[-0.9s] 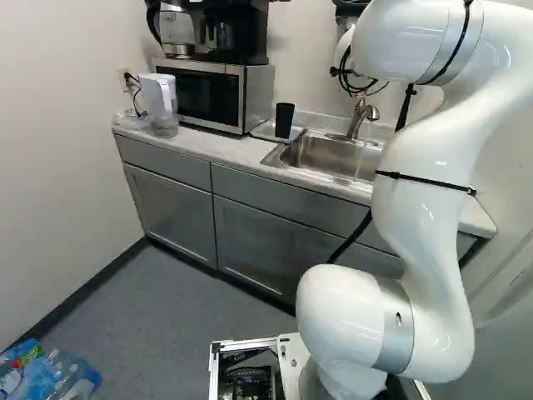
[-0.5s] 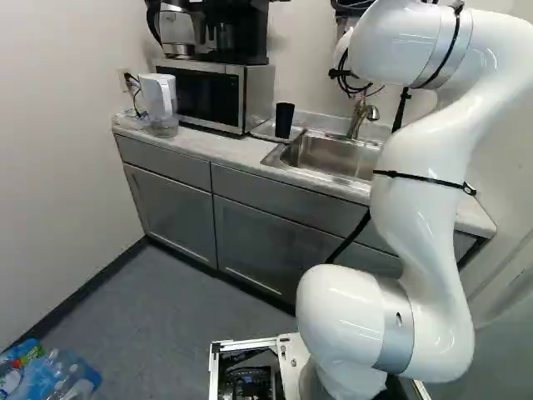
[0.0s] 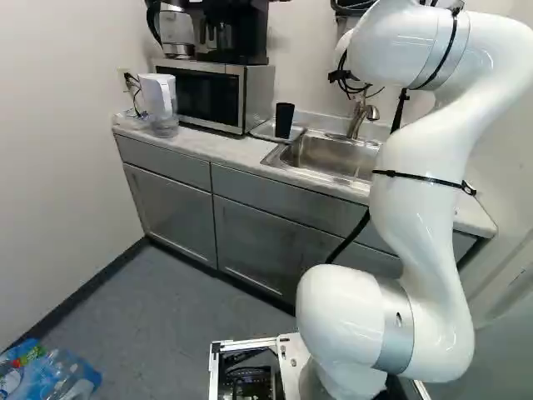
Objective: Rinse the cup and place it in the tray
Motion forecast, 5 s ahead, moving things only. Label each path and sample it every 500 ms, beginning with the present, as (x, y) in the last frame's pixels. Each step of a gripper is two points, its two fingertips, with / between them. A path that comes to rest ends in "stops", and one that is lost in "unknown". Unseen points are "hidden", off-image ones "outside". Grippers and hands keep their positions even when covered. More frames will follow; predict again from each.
robot gripper: (331, 82)/(358, 98) (331, 86)/(356, 101) (330, 88)/(356, 102) (327, 87)/(354, 101) (324, 85)/(352, 100) (324, 95)/(356, 105) (325, 109)/(363, 114) (330, 121)/(372, 124) (337, 126)/(381, 130) stops

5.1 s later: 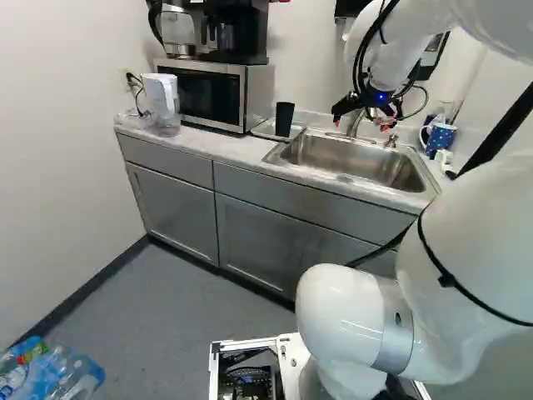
robot gripper: (337, 126)/(381, 130) (337, 126)/(381, 130) (337, 126)/(381, 130) (337, 126)/(381, 130) (333, 128)/(375, 132) (329, 129)/(368, 135) (320, 135)/(358, 145) (308, 145)/(344, 163) (295, 158)/(331, 185) (285, 170)/(322, 204) (280, 177)/(317, 212)

